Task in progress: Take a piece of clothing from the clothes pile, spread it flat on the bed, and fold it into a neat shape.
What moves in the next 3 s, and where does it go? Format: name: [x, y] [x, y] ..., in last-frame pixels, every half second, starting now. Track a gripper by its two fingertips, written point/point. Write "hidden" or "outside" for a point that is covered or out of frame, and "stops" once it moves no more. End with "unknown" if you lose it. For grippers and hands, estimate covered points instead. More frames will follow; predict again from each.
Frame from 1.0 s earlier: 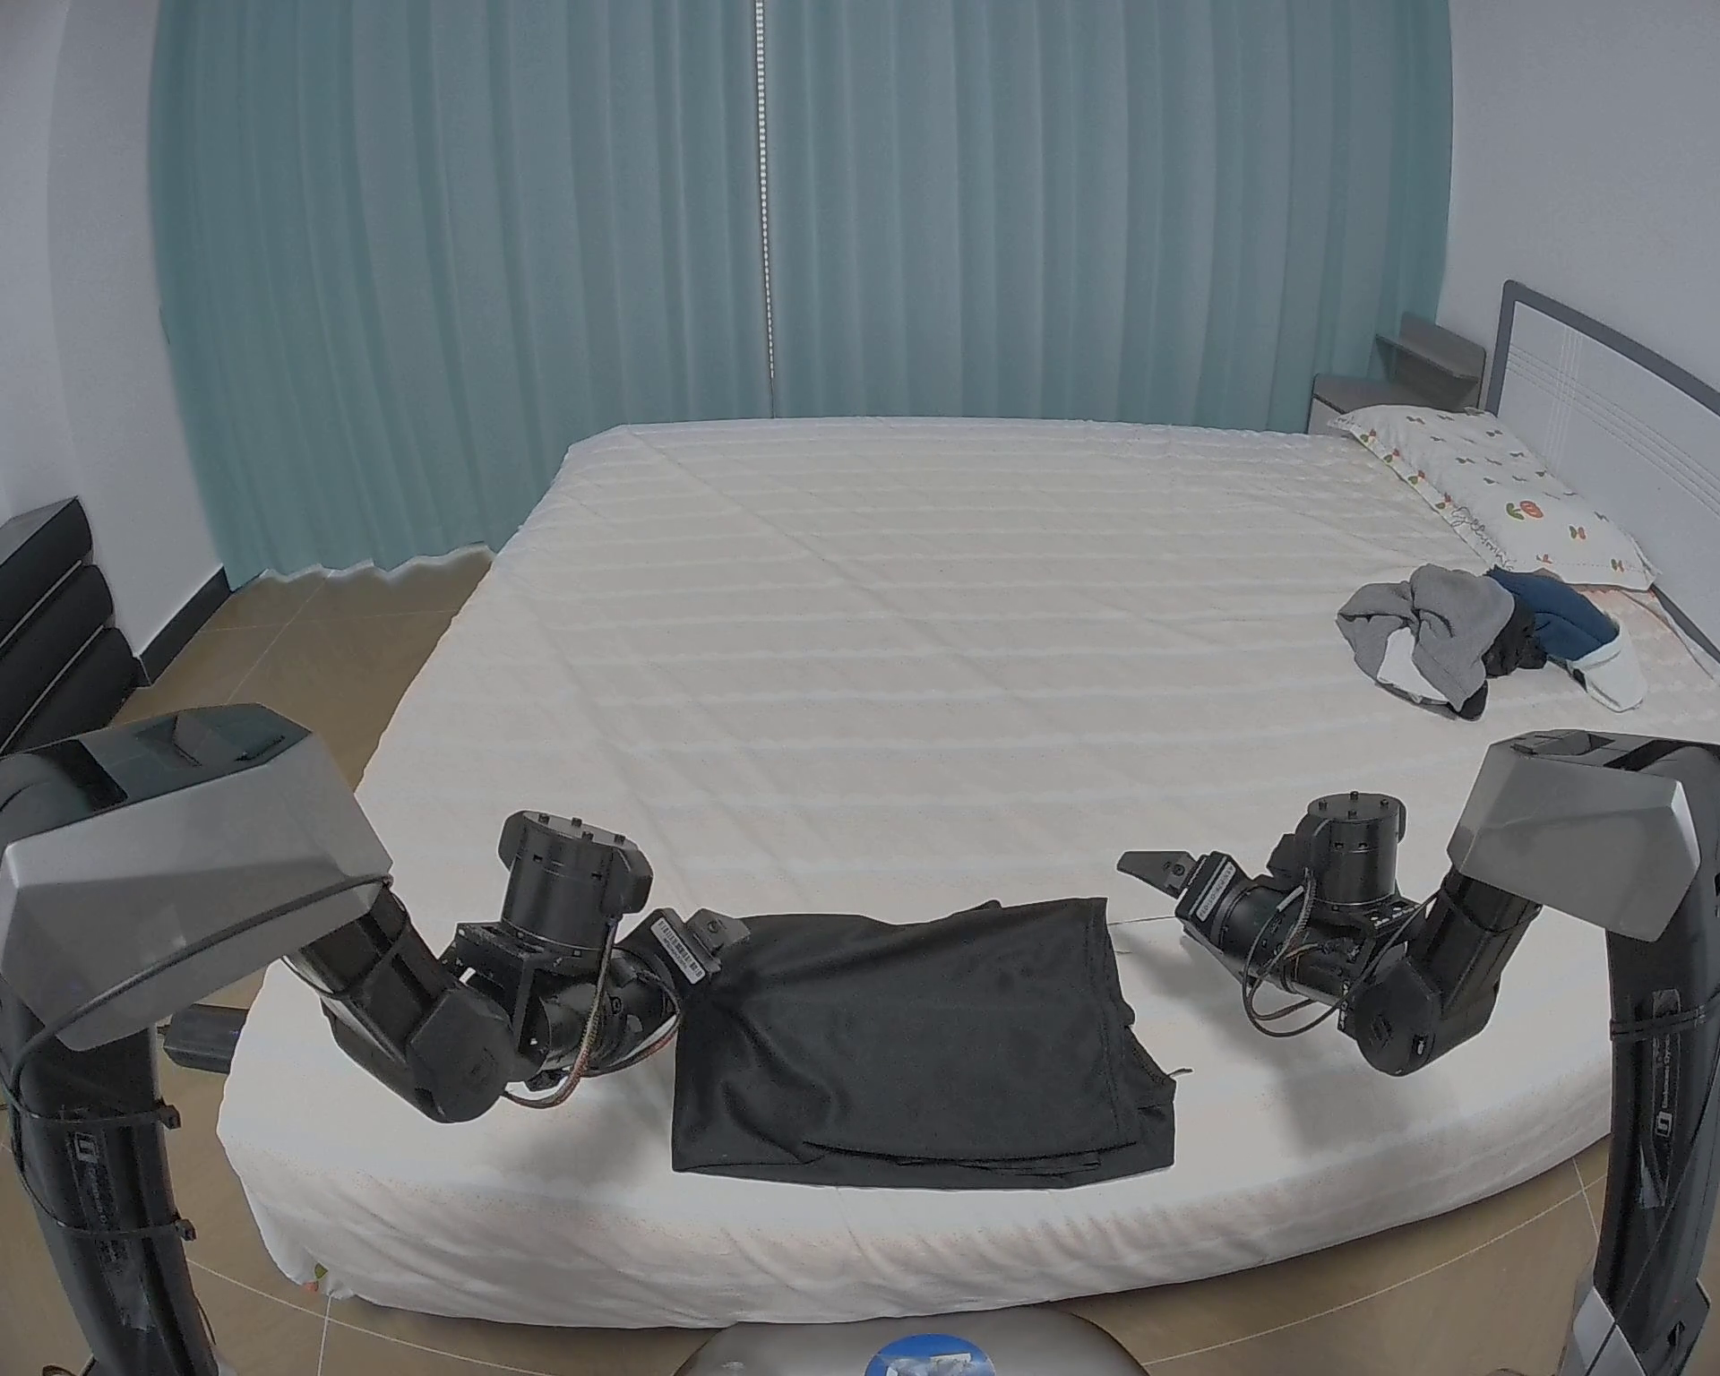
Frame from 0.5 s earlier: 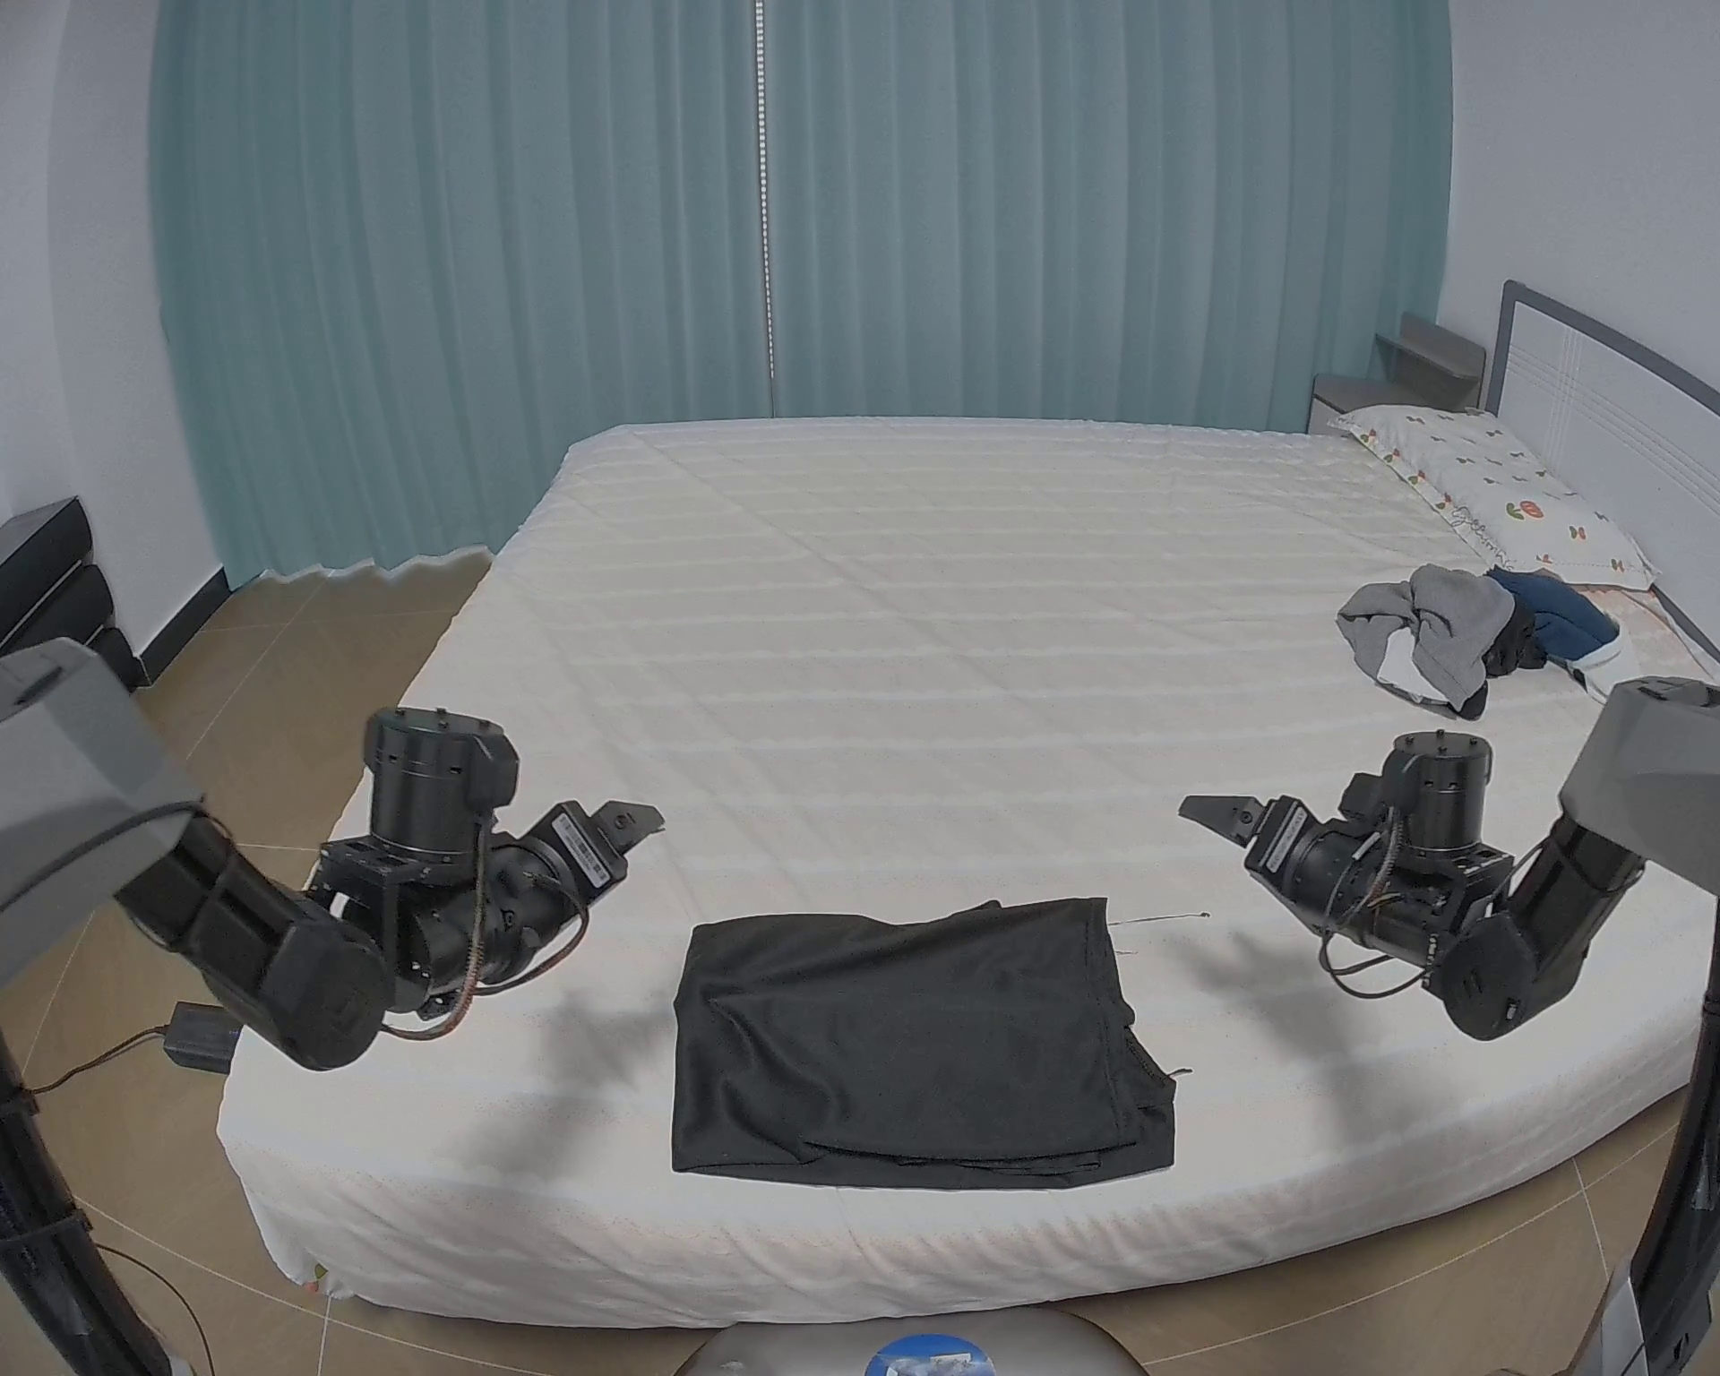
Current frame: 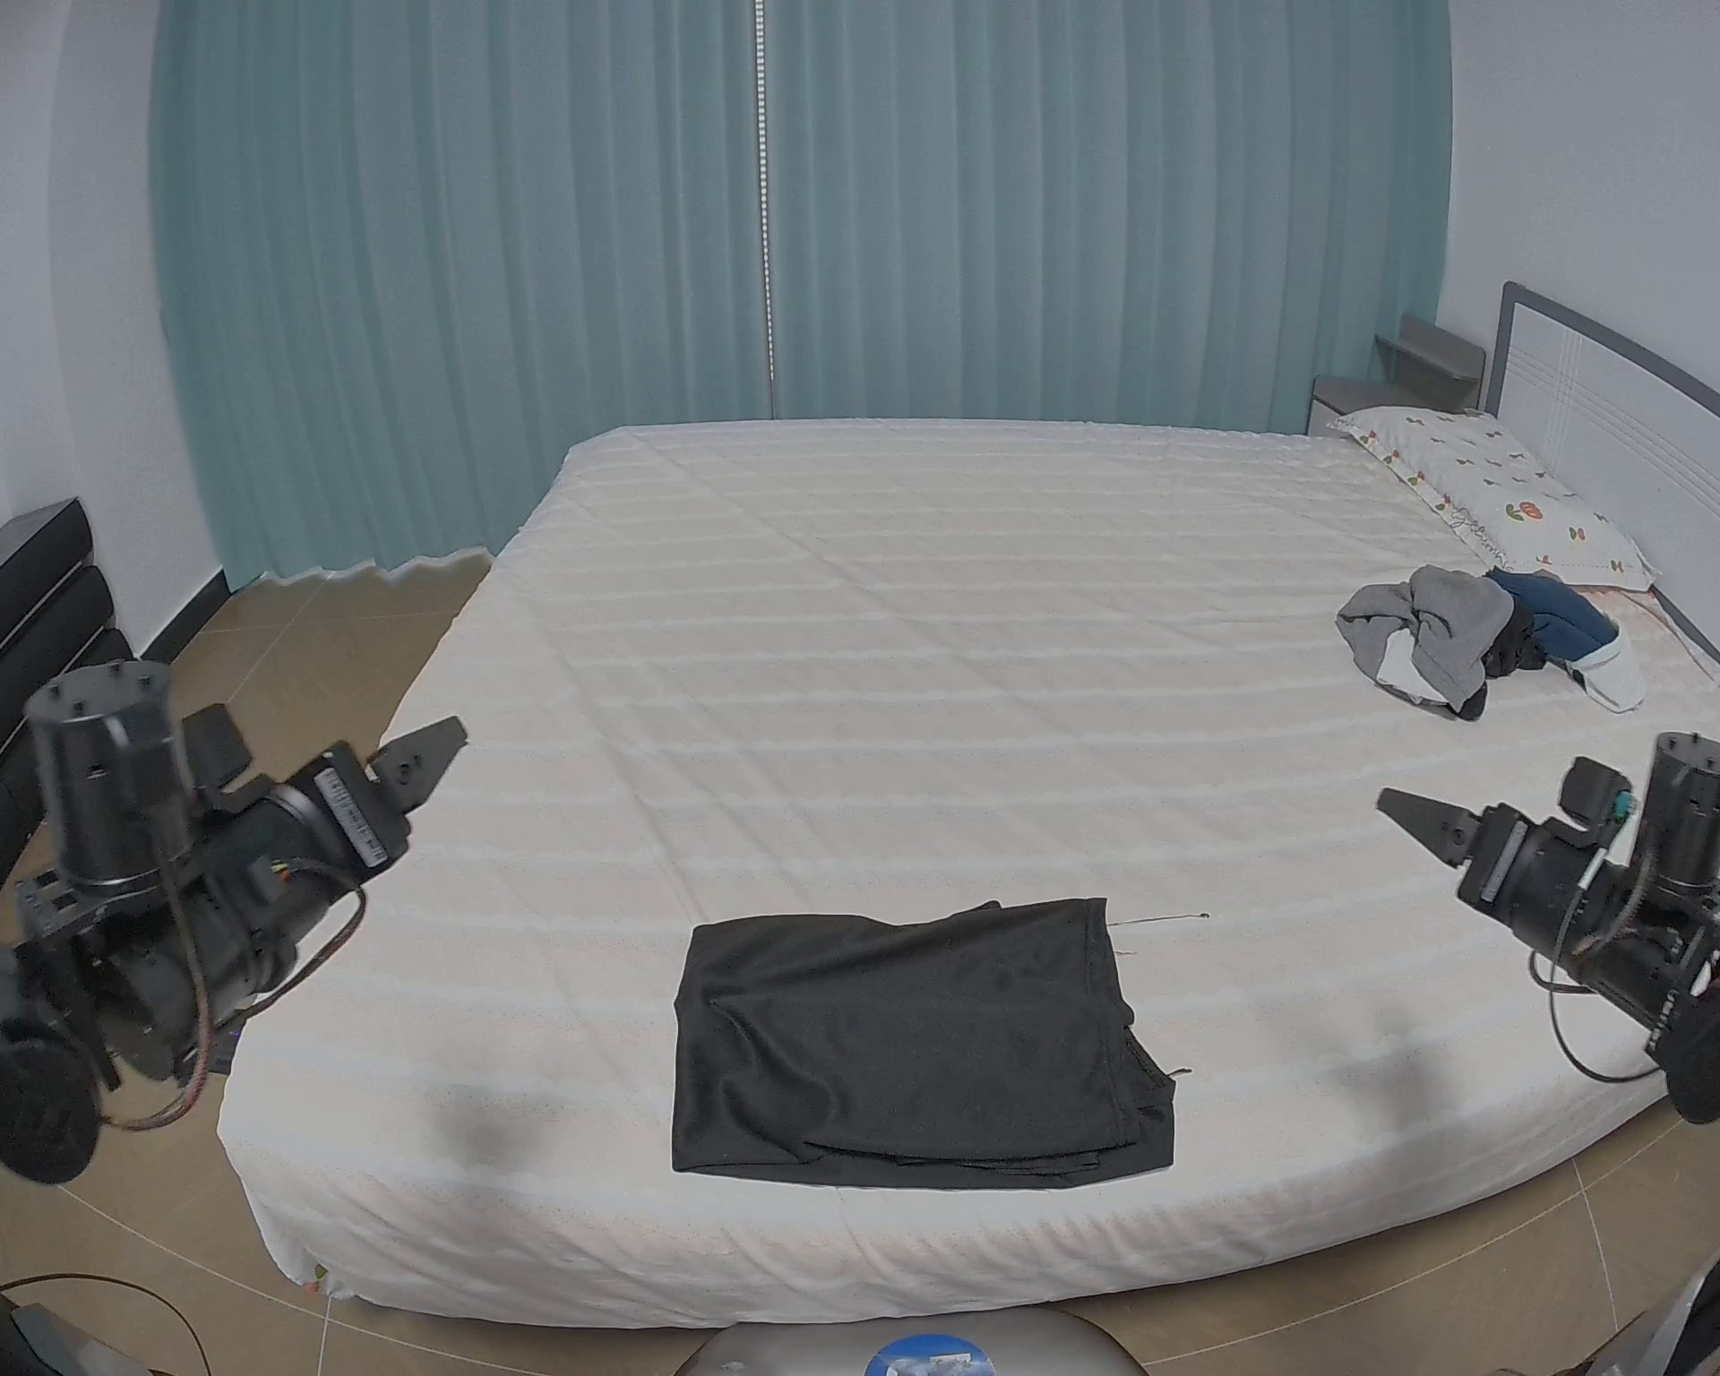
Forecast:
robot's left gripper: [306, 811]/[423, 735] [44, 883]/[134, 839] outside outside/[10, 1068] [18, 1116]/[119, 1144] [91, 1148]/[215, 1222] [83, 1148]/[200, 1209]
robot's right gripper: [1415, 789]/[1488, 830] [1566, 973]/[1637, 968] [1583, 1207]/[1672, 1119] [1609, 1192]/[1708, 1111] [1642, 1130]/outside [1605, 1168]/[1698, 1106] [1601, 1172]/[1695, 1106]

